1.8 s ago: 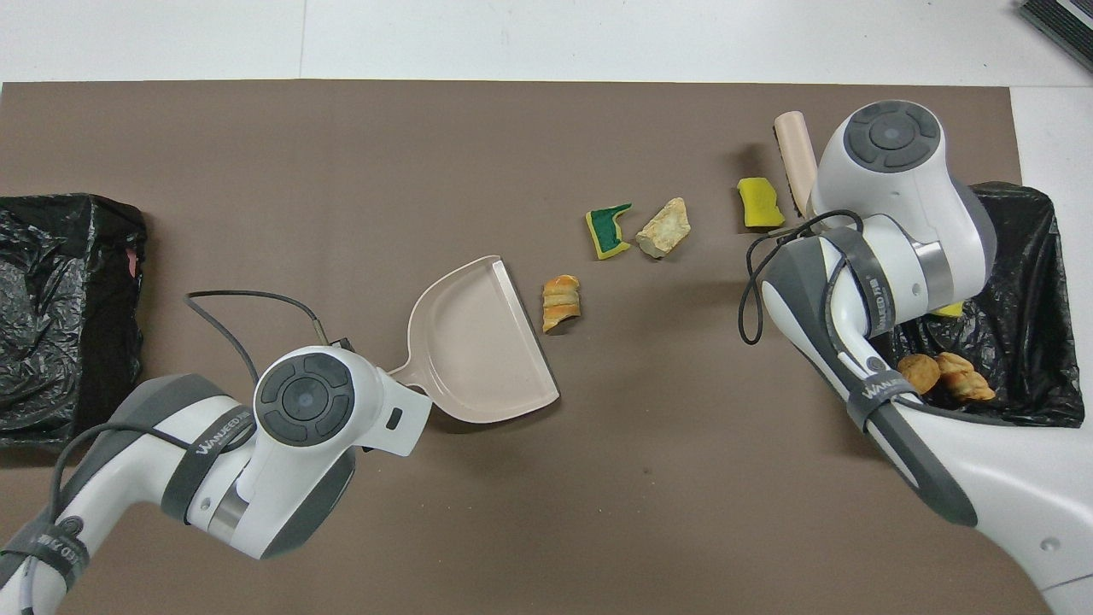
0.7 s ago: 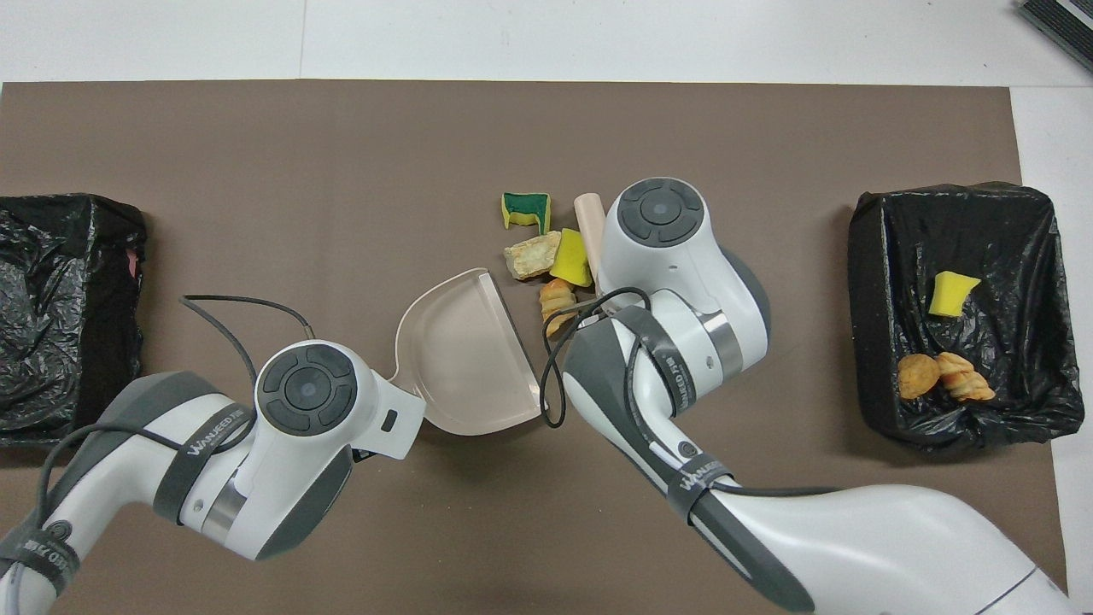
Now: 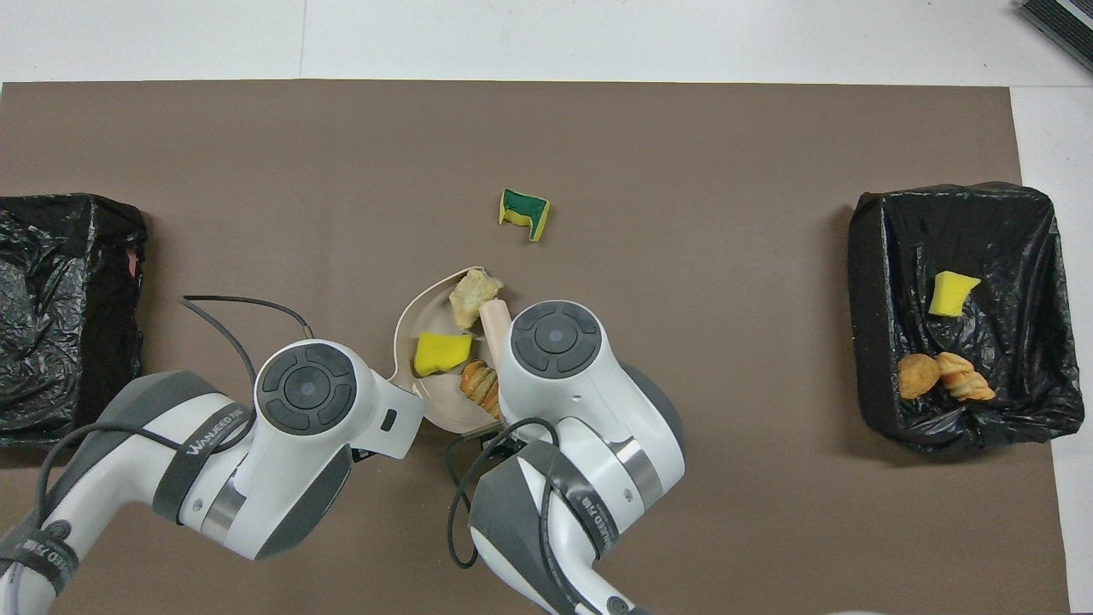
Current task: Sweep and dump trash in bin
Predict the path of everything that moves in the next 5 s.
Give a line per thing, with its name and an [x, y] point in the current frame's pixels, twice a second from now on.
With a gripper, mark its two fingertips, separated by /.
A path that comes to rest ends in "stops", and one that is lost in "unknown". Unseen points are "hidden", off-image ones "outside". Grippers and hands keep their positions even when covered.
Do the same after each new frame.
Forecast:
beige dustpan: [451, 357] [451, 357] [449, 344] [449, 343] [446, 342] [446, 342] [446, 342] [445, 340] [431, 328] [306, 302] [175, 276]
beige hand brush: [517, 398] [536, 344] [597, 231] [601, 196] [576, 248] [563, 313] [557, 352] [574, 340] [598, 332] [575, 395] [550, 462]
green and yellow sponge: [524, 214] [524, 214] [524, 214] [524, 214] [513, 228] hidden hidden [454, 322] [441, 306] [321, 279] [195, 252]
yellow sponge piece: [442, 352] [442, 350] [436, 345] [435, 345] [434, 343] [436, 354] [437, 360] [437, 359] [421, 347] [298, 325] [168, 304]
pale bread chunk: [473, 297] [465, 302] [453, 291] [453, 290] [449, 289] [431, 301] [421, 309] [423, 306] [409, 291] [283, 265] [150, 240]
croissant piece: [482, 388] [483, 388] [485, 369] [485, 369] [483, 366] [480, 366] [479, 366] [481, 365] [470, 354] [352, 330] [228, 306]
robot's left gripper: [355, 415]/[347, 394] [357, 415]/[347, 395] [366, 421]/[353, 404] [368, 422]/[354, 405] [368, 422]/[354, 405] [368, 422]/[354, 405] [368, 422]/[354, 405] [368, 422]/[354, 405] [339, 406]/[324, 389] [218, 402]/[202, 383] [51, 385]/[32, 366]
robot's right gripper: [533, 448]/[515, 454] [589, 366]/[571, 371] [624, 249]/[607, 257] [622, 248]/[608, 258] [618, 295]/[606, 307] [600, 373]/[588, 388] [595, 397]/[583, 411] [612, 387]/[598, 401] [630, 399]/[613, 410] [604, 456]/[585, 464] [563, 524]/[543, 528]

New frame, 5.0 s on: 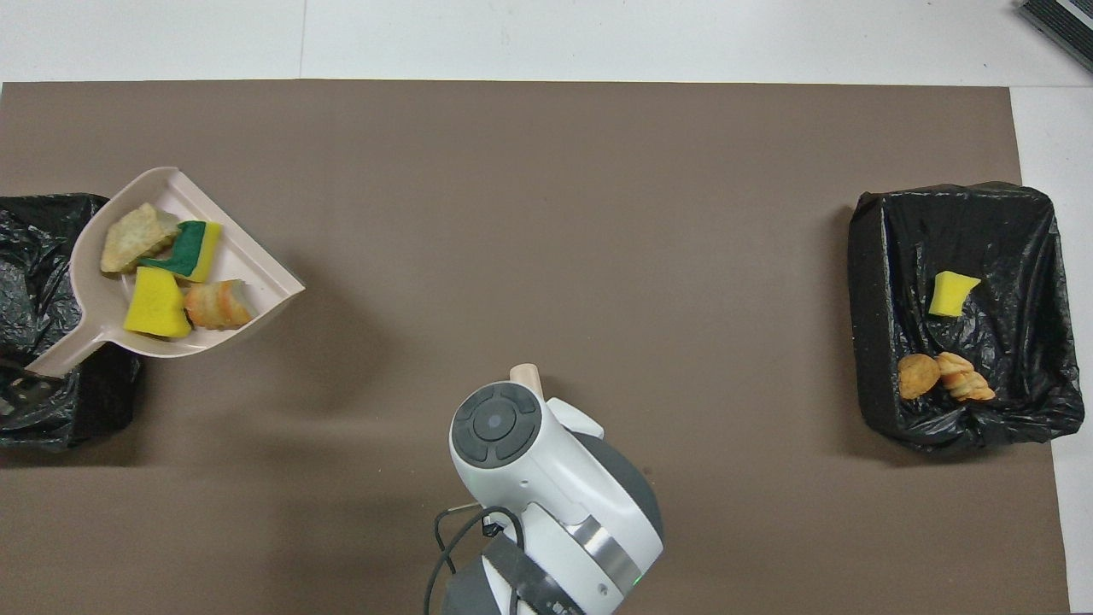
beige dustpan: [164, 273] [43, 245] [0, 260] hidden hidden hidden hidden hidden hidden hidden [57, 187]
beige hand brush: [548, 468] [527, 519] [507, 528] [505, 527] [502, 517] stops
green and yellow sponge: [184, 249] [70, 215] hidden hidden hidden hidden hidden hidden hidden hidden hidden
yellow sponge piece: [157, 302] [44, 272] hidden hidden hidden [16, 280] stops
pale bread chunk: [138, 237] [24, 198] hidden hidden hidden hidden hidden hidden hidden hidden hidden
croissant piece: [217, 304] [78, 277] [0, 285] hidden hidden [18, 231] [27, 231] [31, 231] [31, 231] hidden hidden
robot's left gripper: [34, 384]/[15, 364] outside outside outside outside outside outside outside outside outside outside
robot's right gripper: [561, 530]/[542, 533] [534, 587]/[514, 587] [517, 589]/[498, 589] [519, 582]/[500, 583] [527, 544]/[484, 543] [595, 445]/[532, 434] [727, 341]/[661, 319] [891, 281]/[813, 256] [1020, 260]/[928, 240] [1075, 262]/[973, 248] [1063, 258]/[961, 246]

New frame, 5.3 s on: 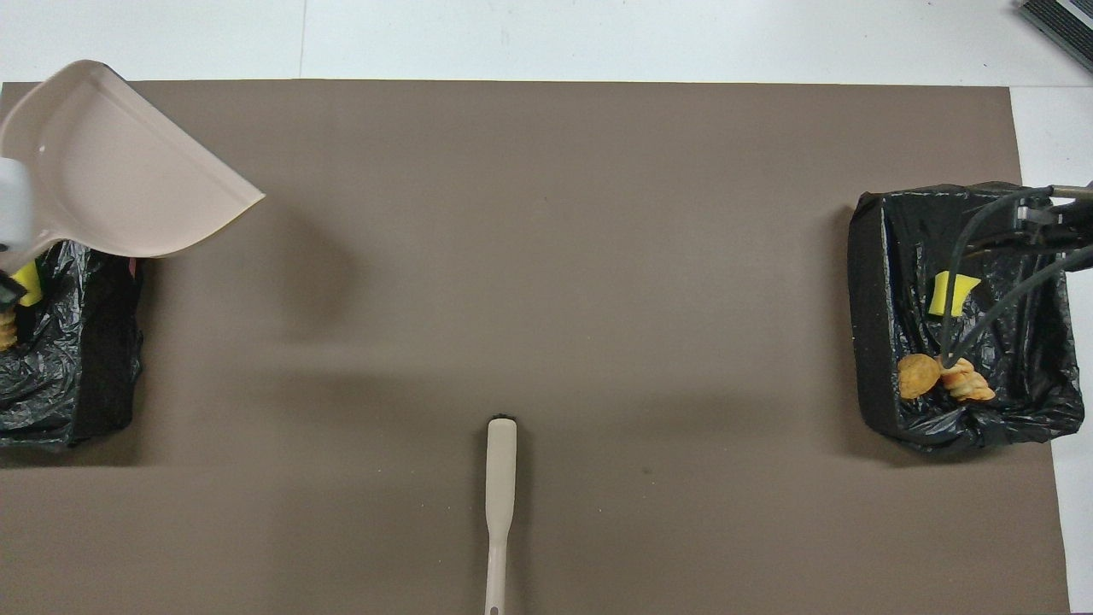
beige dustpan: [109, 176] [299, 188] [466, 222] [501, 245] stops
robot's left gripper: [78, 290]/[49, 273] [338, 300]/[310, 294] [498, 319]/[474, 318] [509, 330]/[487, 329] [509, 322]/[488, 321] [518, 313]/[480, 312] [461, 262]/[394, 270] [300, 269]/[223, 270] [187, 286]/[106, 280] [130, 280]/[37, 274] [105, 301]/[6, 294]
robot's right gripper: [1068, 258]/[966, 245] [1057, 264]/[955, 253] [1047, 275]/[944, 266] [1053, 291]/[950, 279] [1055, 291]/[952, 279] [1048, 290]/[945, 279] [1053, 291]/[950, 279] stops

